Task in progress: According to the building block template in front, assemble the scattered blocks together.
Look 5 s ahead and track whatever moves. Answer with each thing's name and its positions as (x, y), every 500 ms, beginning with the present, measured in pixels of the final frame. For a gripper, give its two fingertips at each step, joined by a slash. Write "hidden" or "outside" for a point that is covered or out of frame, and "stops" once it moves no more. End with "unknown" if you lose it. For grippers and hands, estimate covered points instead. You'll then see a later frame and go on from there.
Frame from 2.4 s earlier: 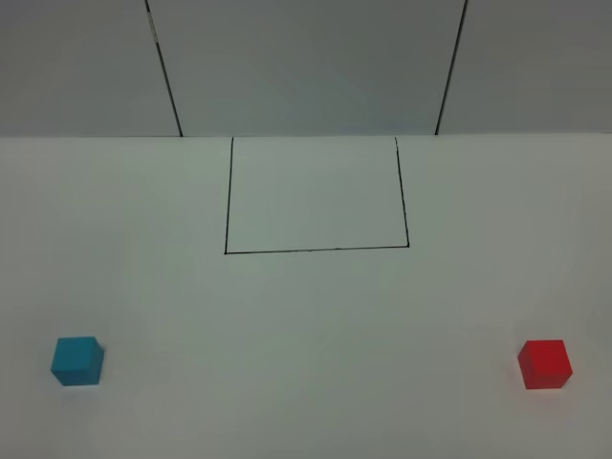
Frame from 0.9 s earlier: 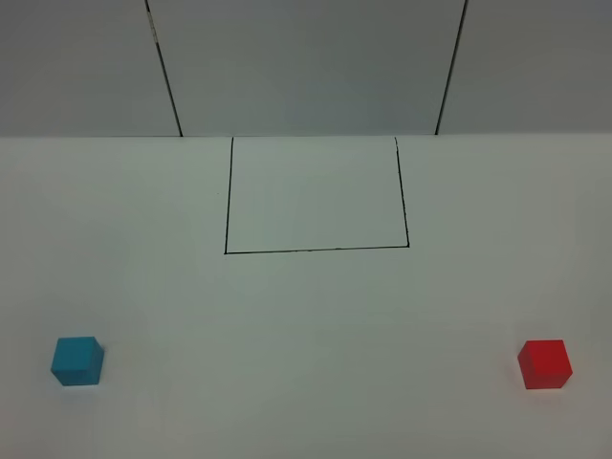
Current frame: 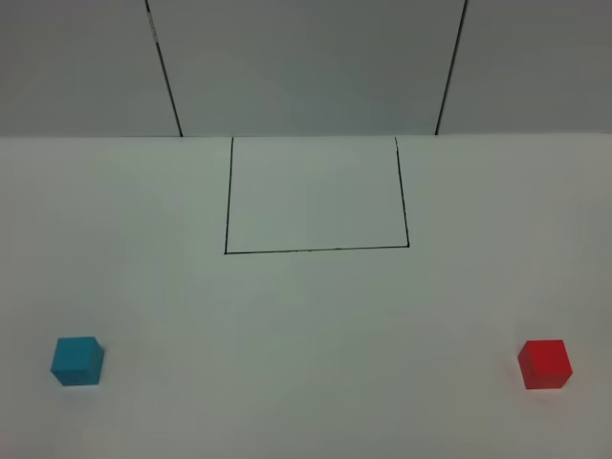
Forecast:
left gripper: outside outside outside outside outside outside outside outside outside (45, 298)/(3, 298) (80, 305)/(19, 305)

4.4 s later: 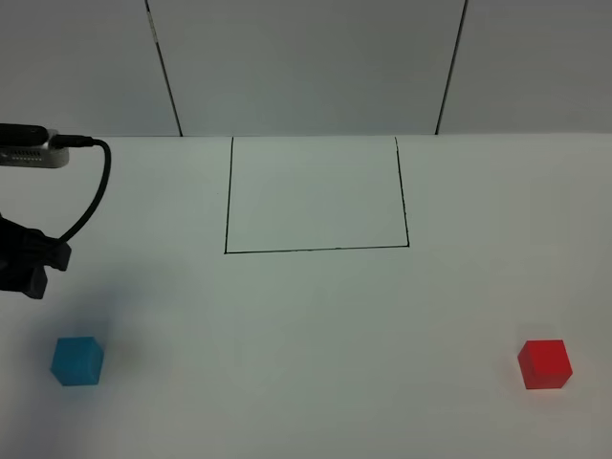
left gripper: (38, 296)/(0, 296) (73, 304)/(16, 304) (87, 325)/(26, 326) (93, 346)/(34, 347) (95, 339)/(36, 342) (97, 346)/(38, 349) (98, 357)/(40, 360) (101, 367)/(45, 369) (104, 376)/(50, 379) (104, 374)/(51, 375) (98, 379)/(46, 377)

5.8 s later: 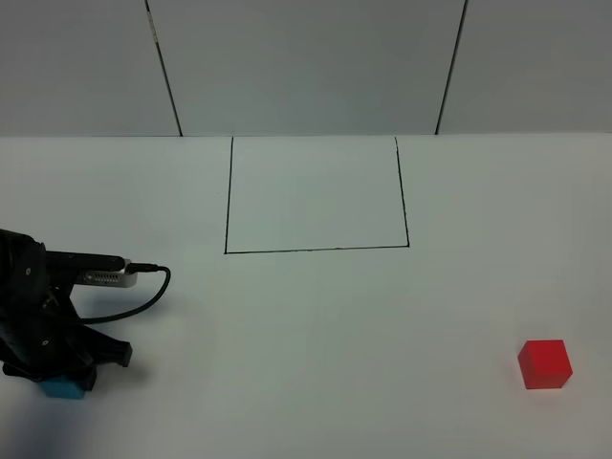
blue cube: (62, 374) (39, 325) (15, 277) (20, 253) (62, 258) (93, 262) (145, 270) (213, 281) (259, 292) (272, 302) (285, 312)
left gripper: (89, 387)/(37, 380) (63, 338)/(23, 326) (37, 289)/(8, 273) (35, 269)/(11, 243) (69, 284)/(50, 242) (98, 291)/(86, 242) (148, 298)/(140, 251) (214, 309)/(209, 264) (259, 320)/(256, 276) (273, 331)/(270, 287) (287, 341)/(284, 297)

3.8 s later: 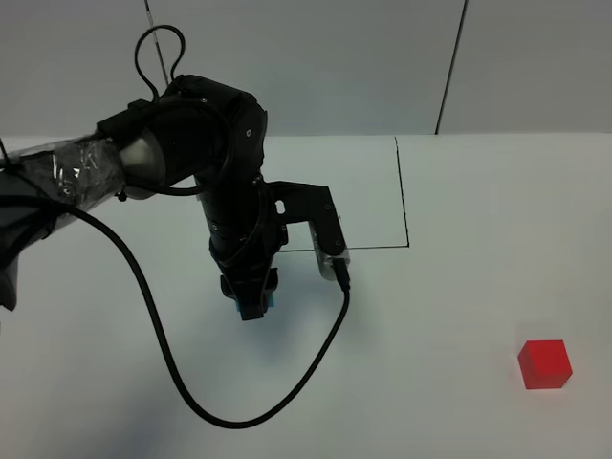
blue cube: (253, 288) (267, 298) (280, 308) (293, 318) (293, 323) stops
left gripper: (253, 316)/(251, 272) (268, 326)/(264, 282) (282, 337)/(278, 293) (296, 348)/(292, 304) (296, 354)/(293, 309) (296, 360)/(293, 314) (296, 353)/(291, 304) (313, 331)/(305, 283) (335, 298)/(324, 255) (337, 260)/(322, 221) (258, 175)/(233, 146)

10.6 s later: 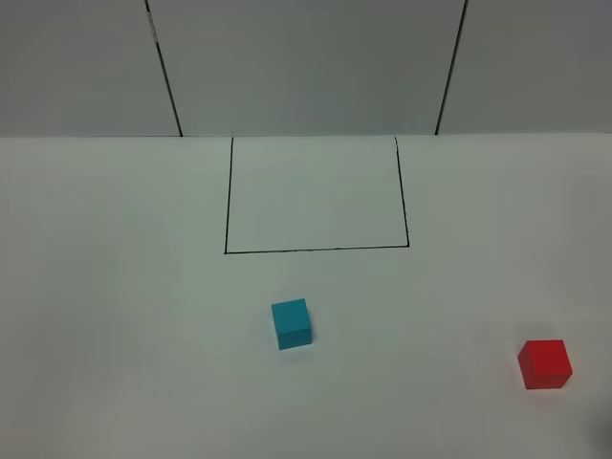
red cube: (545, 364) (545, 364) (545, 364) (545, 364) (545, 364) (545, 364) (545, 364) (545, 364) (545, 364) (555, 362) (557, 366)
right gripper: outside (595, 362)/(610, 349) (565, 346)/(610, 335) (546, 330)/(610, 323) (532, 339)/(609, 332) (524, 350)/(604, 344) (519, 358)/(598, 353) (514, 366)/(592, 362) (514, 375)/(585, 371) (529, 374)/(582, 365) (532, 378)/(584, 366)

